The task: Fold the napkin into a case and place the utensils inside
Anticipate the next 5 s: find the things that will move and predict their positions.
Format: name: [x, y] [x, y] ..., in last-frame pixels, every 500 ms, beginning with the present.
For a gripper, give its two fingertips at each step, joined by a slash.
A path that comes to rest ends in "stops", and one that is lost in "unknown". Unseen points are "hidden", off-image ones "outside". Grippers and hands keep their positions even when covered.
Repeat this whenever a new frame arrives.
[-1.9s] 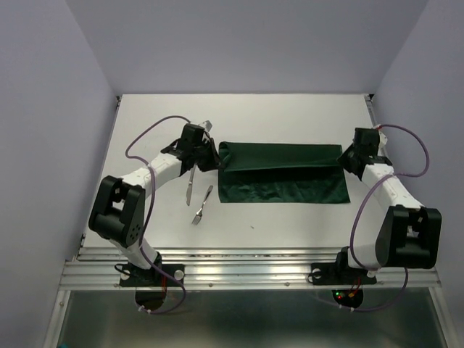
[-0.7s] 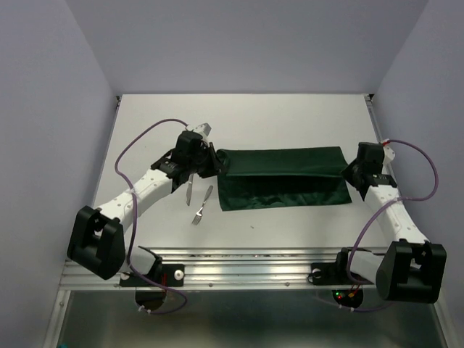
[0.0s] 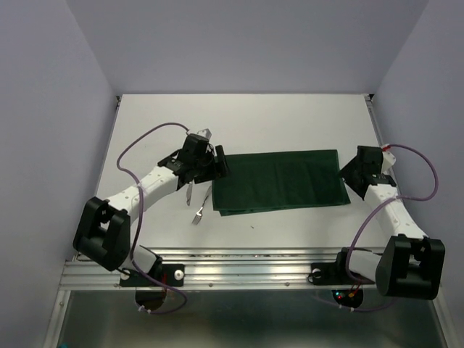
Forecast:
dark green napkin: [280, 181] [280, 181] [282, 175] [281, 168] [279, 167] stops
robot's left gripper: [213, 177]/[230, 173] [228, 176]/[239, 173] [238, 159]/[249, 158] [238, 139]/[249, 138] [214, 142]/[226, 140] [205, 166]/[215, 164] [208, 166]/[213, 165] [210, 165]/[211, 165] [210, 164]/[210, 164] [208, 158]/[208, 158] [214, 156]/[214, 156]
robot's right gripper: [345, 175]/[355, 185] [332, 185]/[332, 185] [334, 186]/[334, 186] [332, 187]/[335, 191] [338, 189]/[343, 193] [338, 191]/[343, 195] [338, 192]/[343, 196] [339, 190]/[344, 194] [339, 190]/[344, 194] [339, 190]/[344, 194] [336, 193]/[341, 198]

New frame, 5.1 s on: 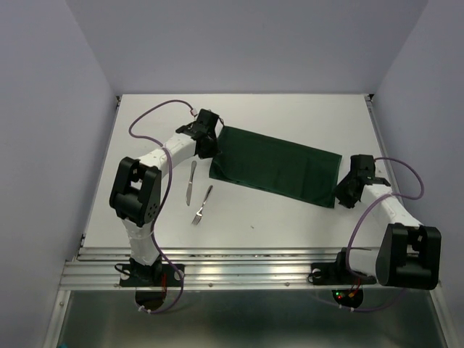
robot's left gripper: [214, 156]/[214, 156] [215, 155]/[215, 155] [215, 155]/[215, 155] [215, 155]/[215, 155] [215, 155]/[215, 155] [218, 148]/[218, 148] [221, 146]/[221, 146] [218, 174]/[218, 174] [218, 170]/[218, 170] [219, 154]/[219, 154] [217, 164]/[217, 164]
robot's right gripper: [334, 197]/[340, 202] [330, 199]/[334, 203] [327, 202]/[330, 204] [325, 201]/[328, 203] [332, 196]/[332, 196] [341, 175]/[341, 175] [349, 167]/[349, 167] [342, 191]/[342, 191] [343, 191]/[343, 191] [343, 189]/[343, 189] [336, 203]/[337, 203]

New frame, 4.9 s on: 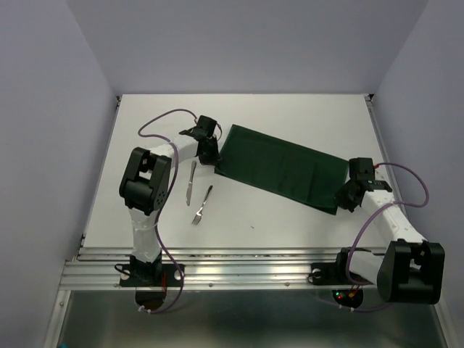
dark green napkin: [282, 170] [278, 170] [276, 170] [275, 171] stops
robot's left gripper: [217, 164]/[217, 164] [209, 163]/[224, 160] [222, 155]/[230, 154] [221, 164]/[225, 164] [218, 171]/[222, 171] [235, 145]/[241, 144] [257, 145]/[262, 145] [255, 142]/[260, 141] [243, 142]/[247, 141] stops
robot's right gripper: [337, 203]/[337, 203] [333, 195]/[345, 207] [327, 187]/[329, 189] [318, 198]/[320, 199] [325, 197]/[326, 198] [310, 156]/[313, 159] [272, 146]/[273, 146] [270, 146]/[271, 147] [280, 147]/[281, 147] [304, 154]/[304, 154] [332, 160]/[332, 161]

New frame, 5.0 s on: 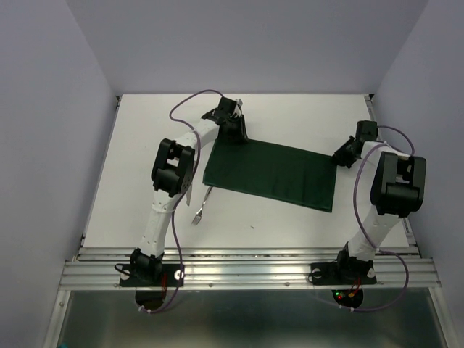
robot's left gripper: [242, 142]/[247, 141] [240, 141]/[245, 140] [221, 134]/[226, 133] [219, 133]/[224, 132] [212, 127]/[223, 125] [200, 134]/[216, 131] [204, 155]/[218, 154] [211, 156]/[218, 156] [219, 155]/[219, 155] [218, 156]/[218, 156] [219, 146]/[219, 146]
robot's right gripper: [333, 161]/[333, 161] [334, 161]/[335, 161] [336, 161]/[336, 161] [336, 161]/[336, 161] [340, 158]/[346, 164] [340, 174]/[347, 181] [338, 177]/[345, 184] [338, 176]/[345, 184] [338, 176]/[345, 184] [330, 183]/[337, 190] [327, 190]/[334, 195]

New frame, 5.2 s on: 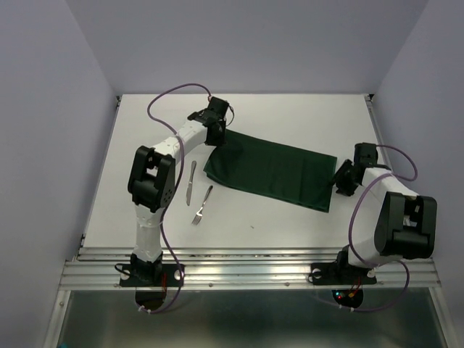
dark green napkin: [272, 170] [268, 170] [259, 167] [258, 169] [264, 172] stops
robot's left gripper: [218, 145]/[218, 145] [219, 142]/[219, 142] [219, 135]/[219, 135] [240, 136]/[240, 136] [264, 149]/[264, 149] [271, 162]/[271, 162] [276, 158]/[276, 158] [284, 159]/[284, 159] [286, 163]/[286, 163] [290, 164]/[290, 164] [295, 164]/[295, 164]
robot's right gripper: [328, 185]/[334, 190] [325, 183]/[329, 187] [310, 182]/[310, 182] [301, 183]/[301, 183] [299, 182]/[299, 182] stops

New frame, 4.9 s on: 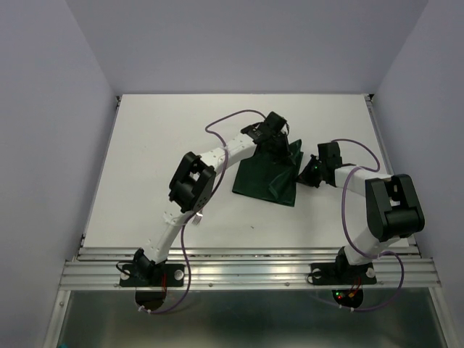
dark green napkin: [268, 173] [269, 173] [270, 174] [272, 175] [273, 175] [273, 175] [272, 170] [273, 172] [274, 177] [276, 182] [276, 183]
robot's left gripper: [294, 164]/[294, 164] [296, 166]/[296, 166] [296, 167]/[300, 165] [293, 167]/[300, 164] [268, 145]/[274, 142] [252, 160]/[258, 158] [247, 174]/[252, 173] [245, 188]/[250, 187] [253, 151]/[257, 151] [250, 157]/[254, 157] [249, 158]/[253, 158]
robot's right gripper: [296, 180]/[296, 180] [296, 180]/[296, 180] [296, 180]/[296, 180] [301, 183]/[302, 183] [316, 171]/[320, 174] [295, 186]/[298, 187] [295, 180]/[295, 180] [302, 192]/[302, 192] [294, 159]/[294, 159] [282, 162]/[282, 162] [303, 159]/[303, 159]

